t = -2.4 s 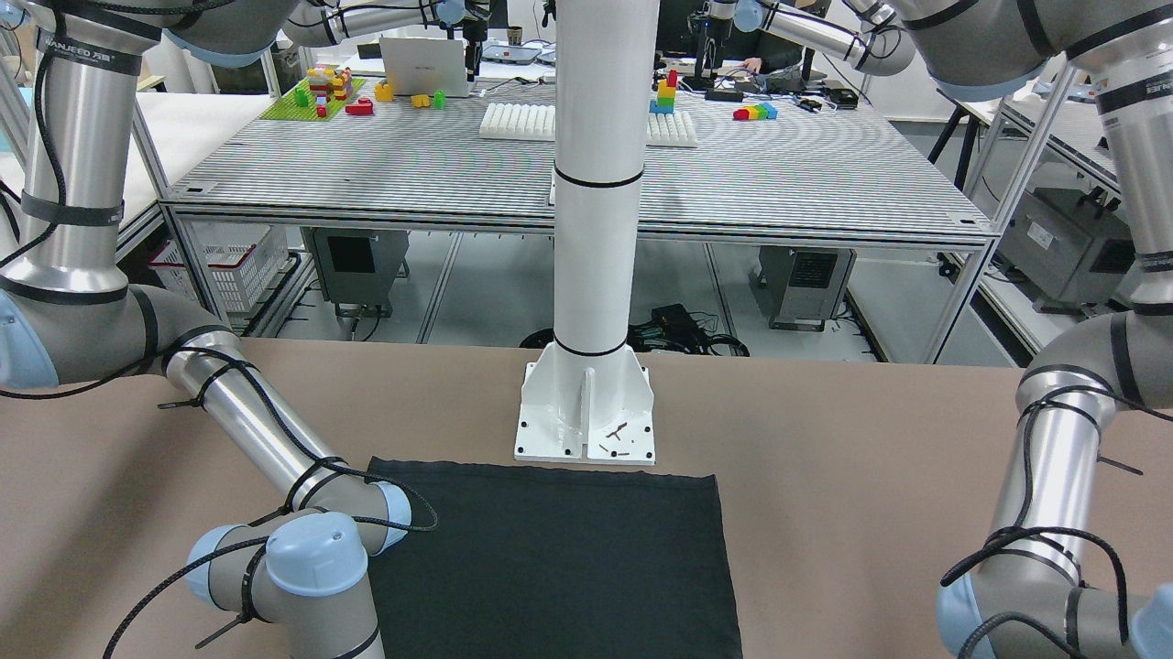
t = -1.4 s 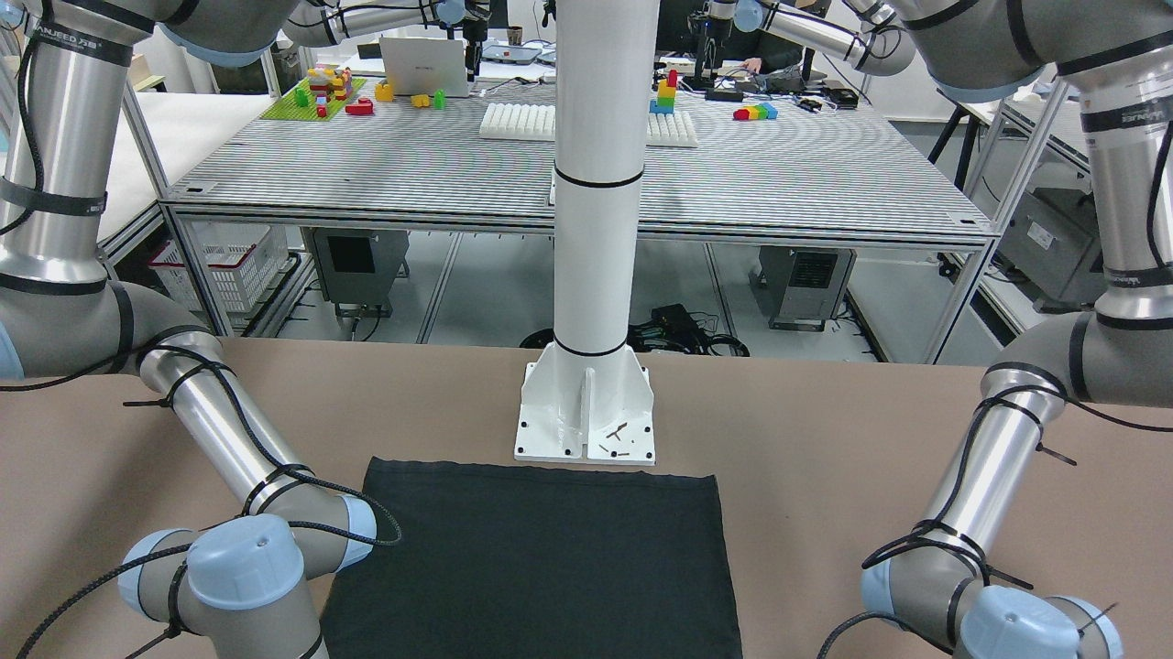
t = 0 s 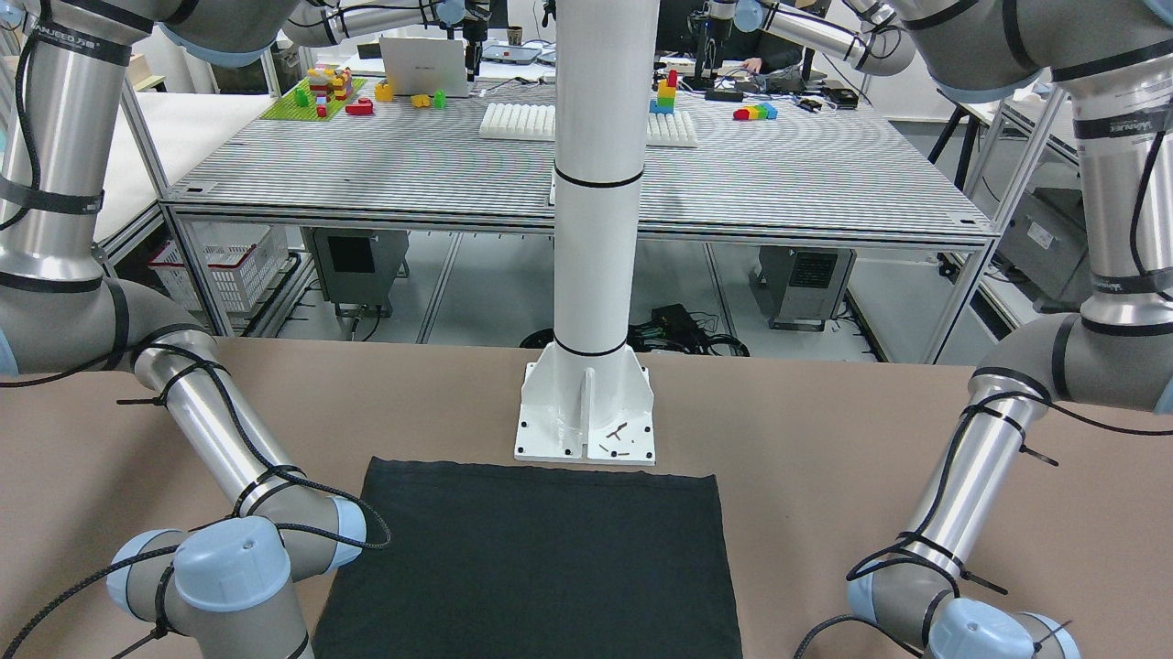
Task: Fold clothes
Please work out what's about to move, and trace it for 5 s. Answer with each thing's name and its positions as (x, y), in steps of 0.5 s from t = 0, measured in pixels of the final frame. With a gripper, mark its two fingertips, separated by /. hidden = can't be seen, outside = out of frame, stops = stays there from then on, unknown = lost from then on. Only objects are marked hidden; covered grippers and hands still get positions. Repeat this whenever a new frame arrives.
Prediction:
left gripper: outside outside outside outside outside outside outside outside outside (330, 652)/(253, 657) (332, 606)/(262, 616)

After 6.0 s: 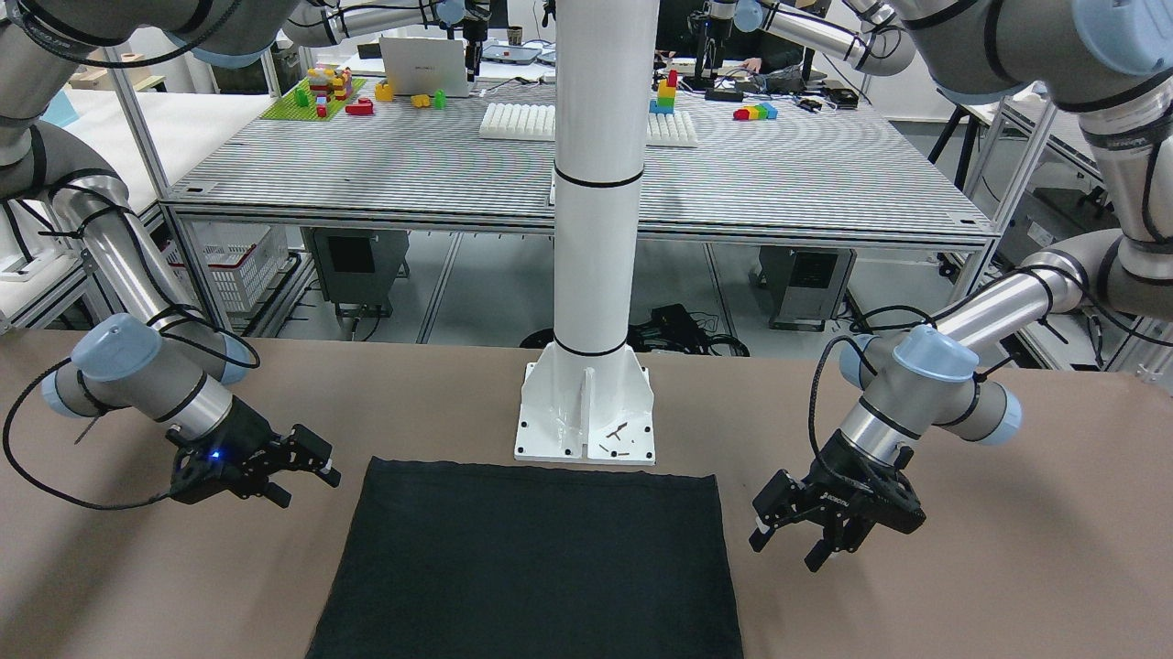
left gripper: (337, 483)/(286, 505) (353, 474)/(304, 496) (369, 464)/(323, 486) (383, 456)/(342, 477) (384, 460)/(361, 472) (385, 463)/(379, 467) stops
right gripper: (755, 547)/(810, 567) (751, 547)/(807, 567) (747, 546)/(804, 566) (744, 546)/(801, 566) (744, 546)/(801, 566) (744, 546)/(801, 566) (736, 535)/(793, 556) (723, 517)/(777, 538) (708, 497)/(759, 516) (694, 477)/(741, 495) (691, 476)/(738, 494)

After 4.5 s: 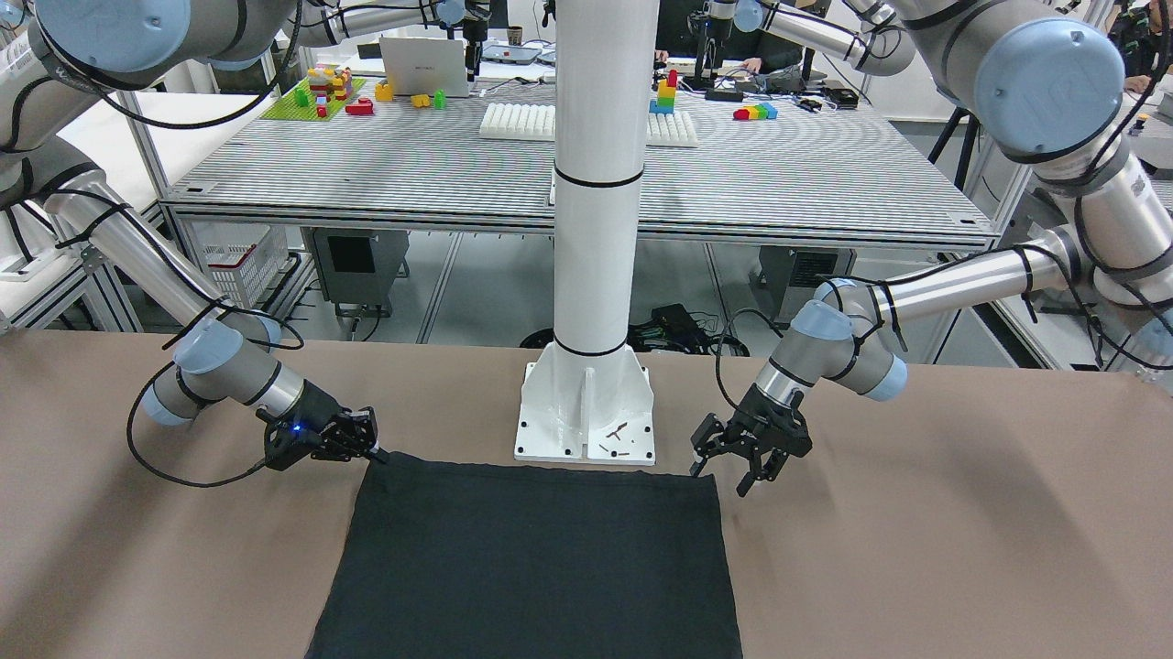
black T-shirt: (533, 564) (533, 564) (533, 564) (533, 564) (533, 564) (535, 545) (538, 520) (541, 497) (541, 501) (541, 525) (541, 550)
left gripper: (387, 458)/(381, 461) (387, 458)/(382, 461) (388, 458)/(383, 461) (388, 458)/(383, 461) (388, 458)/(383, 461) (383, 423)/(379, 427) (375, 375)/(372, 380) (369, 333)/(367, 338) (370, 348)/(368, 354) (351, 396)/(348, 403) (329, 448)/(324, 455)
right gripper: (693, 476)/(740, 494) (690, 476)/(738, 493) (688, 476)/(736, 493) (687, 478)/(721, 491) (687, 482)/(699, 488) (692, 442)/(697, 447) (699, 385)/(702, 390) (707, 336)/(709, 341) (719, 367)/(721, 372) (732, 410)/(735, 416) (745, 454)/(749, 462)

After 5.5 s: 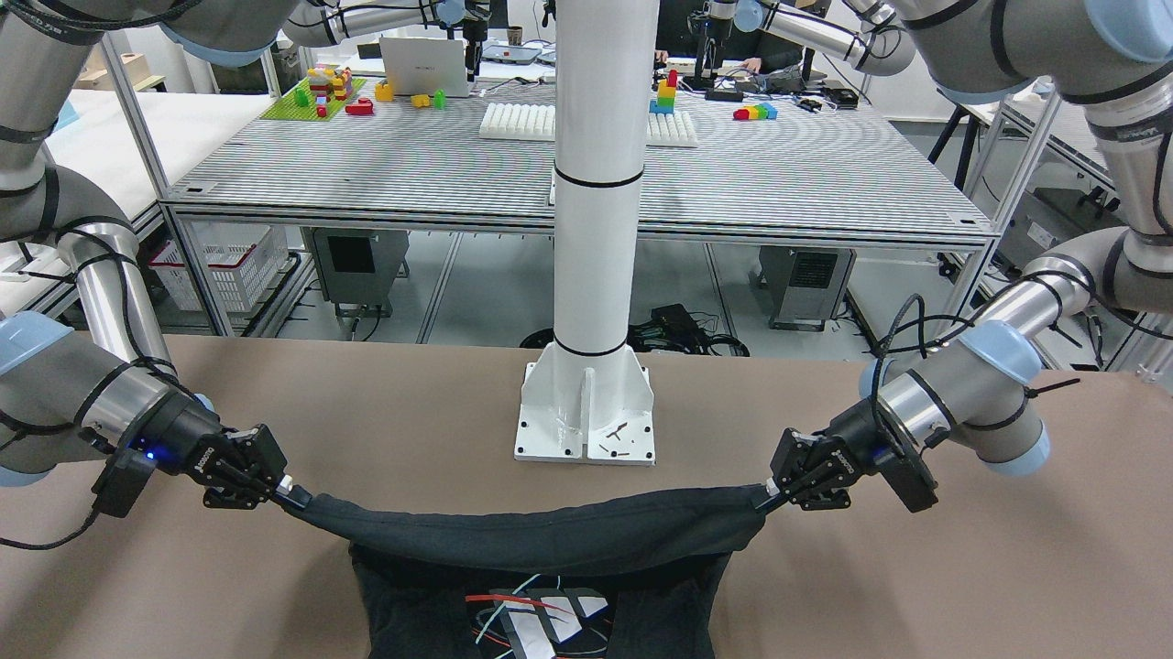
black T-shirt: (541, 575) (540, 592) (537, 602) (536, 610) (539, 615) stops
left gripper: (308, 498)/(302, 505) (313, 542)/(306, 549) outside outside outside outside outside outside (335, 628)/(287, 629) (350, 600)/(303, 602) (357, 586)/(312, 588)
right gripper: (757, 496)/(762, 505) (768, 551)/(773, 560) outside outside outside outside outside outside outside outside outside

